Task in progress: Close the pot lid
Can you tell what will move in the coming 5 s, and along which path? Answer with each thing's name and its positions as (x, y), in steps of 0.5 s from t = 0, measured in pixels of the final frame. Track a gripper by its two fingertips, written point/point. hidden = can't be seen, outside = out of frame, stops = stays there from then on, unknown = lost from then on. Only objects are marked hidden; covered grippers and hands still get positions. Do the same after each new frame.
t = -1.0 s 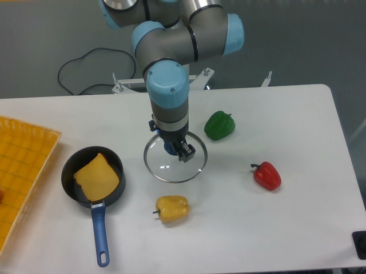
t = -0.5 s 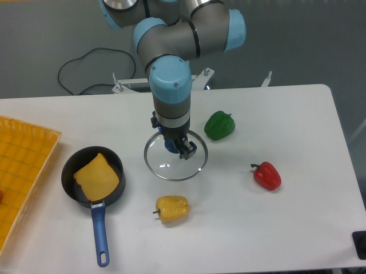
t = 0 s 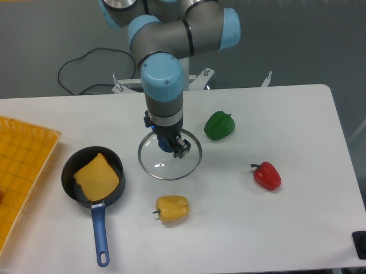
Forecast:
glass lid with blue knob: (170, 154) (141, 153) (120, 150) (112, 151) (104, 157) (97, 165) (95, 168) (93, 170) stops
gripper: (176, 153)/(165, 142) (146, 154)/(134, 144) (123, 151)/(111, 141) (116, 151)/(105, 141) (107, 156)/(96, 146) (99, 167)/(88, 157) (99, 168)/(87, 159) (96, 171)/(84, 162) stops

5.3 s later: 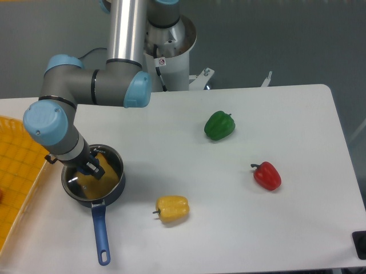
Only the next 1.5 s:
gripper: (97, 174)/(81, 162) (100, 177)/(77, 159) (111, 170)/(87, 151) (177, 160)/(157, 135)

